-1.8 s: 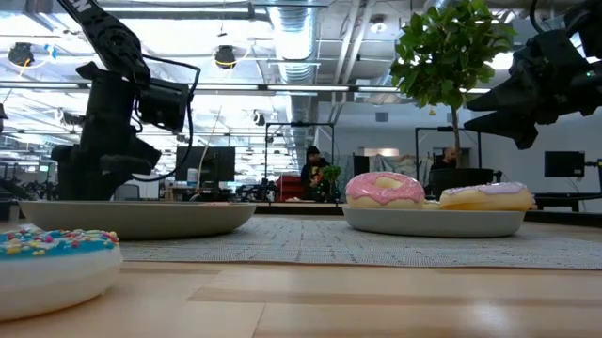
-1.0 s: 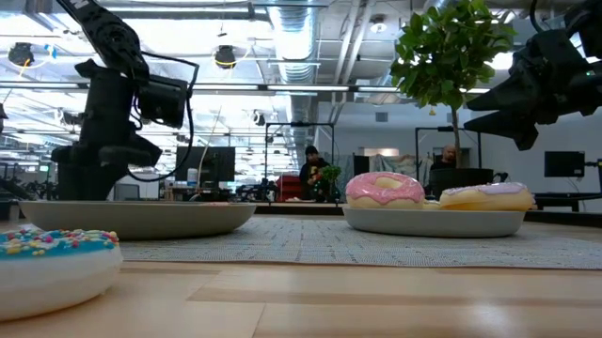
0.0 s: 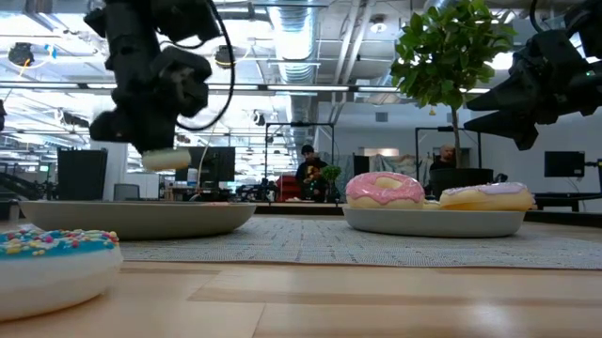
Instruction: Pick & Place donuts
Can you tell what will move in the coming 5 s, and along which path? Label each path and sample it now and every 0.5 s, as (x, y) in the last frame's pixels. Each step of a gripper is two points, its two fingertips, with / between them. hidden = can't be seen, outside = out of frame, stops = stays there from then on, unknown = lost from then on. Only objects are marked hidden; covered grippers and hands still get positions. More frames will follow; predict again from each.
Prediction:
green frosted donut: (167, 160) (159, 188) (154, 205) hidden (186, 193) (178, 194) (174, 195) stops
robot's left gripper: (166, 169)/(171, 165) (171, 205)/(177, 203) (157, 217)/(162, 216) (158, 221)/(168, 220) (164, 207)/(183, 203) (159, 201)/(175, 200) stops
robot's right gripper: (466, 112)/(465, 128) (466, 112)/(465, 128) (467, 113)/(465, 129) (467, 113)/(465, 130) (467, 113)/(465, 130) (467, 113)/(465, 130) (467, 113)/(465, 130) (467, 113)/(465, 130) (470, 103)/(465, 122) (488, 66)/(472, 94) (438, 42)/(428, 68)

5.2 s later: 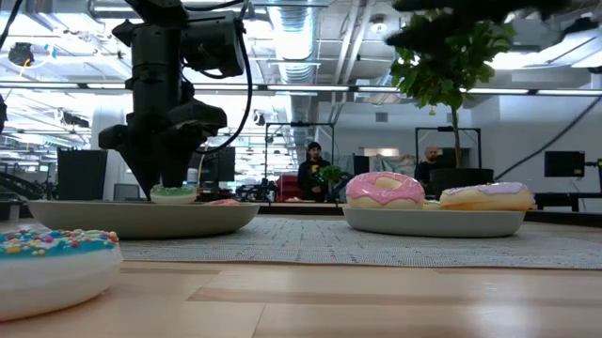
green frosted donut: (173, 195) (174, 192) (177, 185) (188, 166) (182, 161) (177, 157) (179, 133) (180, 128) (180, 133) (184, 169) (192, 201)
robot's left gripper: (157, 201)/(175, 200) (158, 201)/(175, 200) (161, 190)/(177, 188) (174, 178)/(191, 172) (172, 178)/(189, 172) (164, 172)/(180, 164) (167, 150)/(183, 141) (170, 145)/(185, 135) (171, 145)/(188, 134) (154, 159)/(172, 152) (136, 169)/(155, 163)
robot's right gripper: (395, 15)/(388, 44) (305, 16)/(305, 47) (280, 48)/(286, 78) (289, 83)/(289, 84) (242, 103)/(242, 104) (210, 104)/(210, 104) (203, 108)/(203, 108) (196, 114)/(196, 114) (197, 112)/(197, 112) (182, 143)/(182, 143) (180, 142)/(180, 142)

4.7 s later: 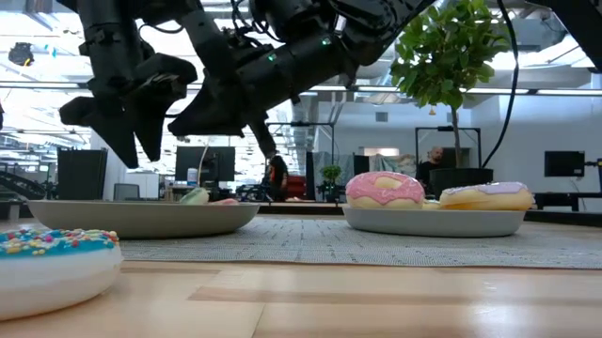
robot's left gripper: (140, 169)/(159, 162) (117, 166)/(134, 162) (67, 144)/(86, 135) (44, 137)/(65, 124) (84, 120)/(99, 101) outside outside outside outside outside outside
robot's right gripper: (174, 132)/(174, 132) (189, 137)/(189, 137) (252, 98)/(252, 98) (337, 71)/(337, 71) (409, 75)/(409, 75) (443, 72)/(443, 72) (457, 66)/(457, 66) (484, 38)/(484, 38) (494, 34)/(494, 34) stops

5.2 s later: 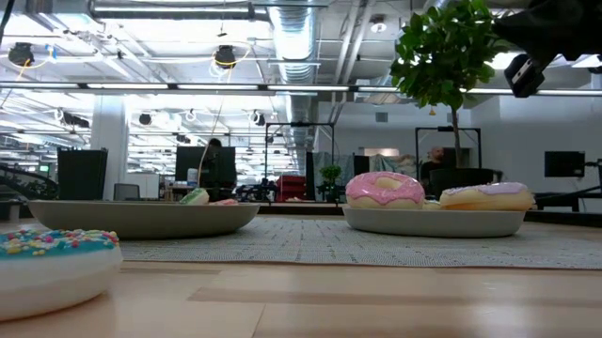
robot's left gripper: outside outside outside outside (124, 172)/(128, 171) (108, 193)/(113, 194) (113, 194)/(120, 194) (112, 193)/(124, 193) (194, 170)/(205, 165) (202, 197)/(213, 192) (199, 194)/(211, 190)

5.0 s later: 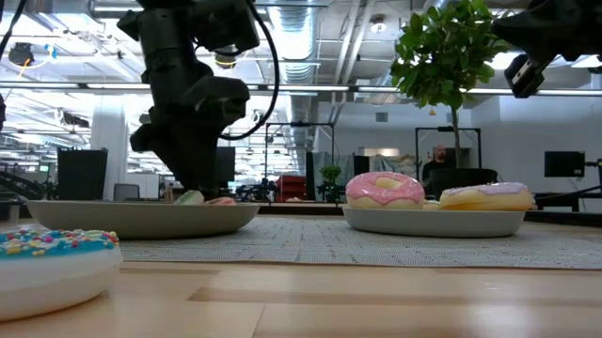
green frosted donut: (186, 204) (177, 203) (187, 201) (187, 202) (186, 203) (188, 203) (189, 203) (188, 200) (184, 200) (177, 206) (174, 208)
robot's left gripper: (199, 194)/(211, 190) (182, 197)/(192, 195) (199, 185)/(209, 183) (185, 187)/(197, 185) (189, 195)/(201, 192) (191, 200)/(203, 198) (194, 199)/(201, 198) (194, 199)/(200, 198) (185, 179)/(191, 178) (174, 197)/(179, 197) (170, 204)/(175, 204)
robot's right gripper: (491, 32)/(491, 32) (487, 36)/(487, 36) (487, 36)/(487, 36) (487, 36)/(487, 36) (482, 40)/(482, 40) stops

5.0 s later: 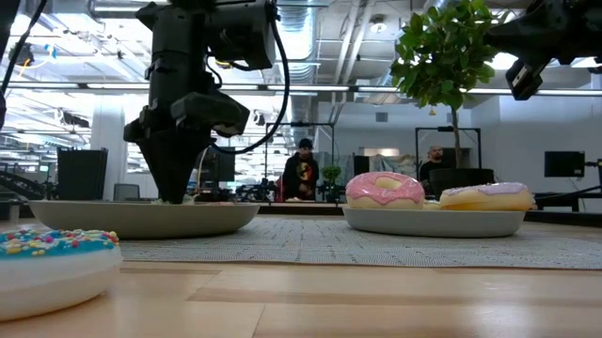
robot's left gripper: (170, 204)/(175, 204) (169, 204)/(174, 204) (167, 203)/(175, 204) (197, 134)/(206, 129) (181, 104)/(189, 94) (223, 72)/(251, 40) (96, 89)/(154, 56) outside/(46, 154) outside/(20, 228) outside/(8, 263) outside
robot's right gripper: (482, 40)/(482, 40) (482, 40)/(482, 40) (482, 40)/(482, 40) (482, 41)/(482, 41) (483, 44)/(483, 44) (484, 55)/(484, 55) (488, 69)/(488, 69) stops

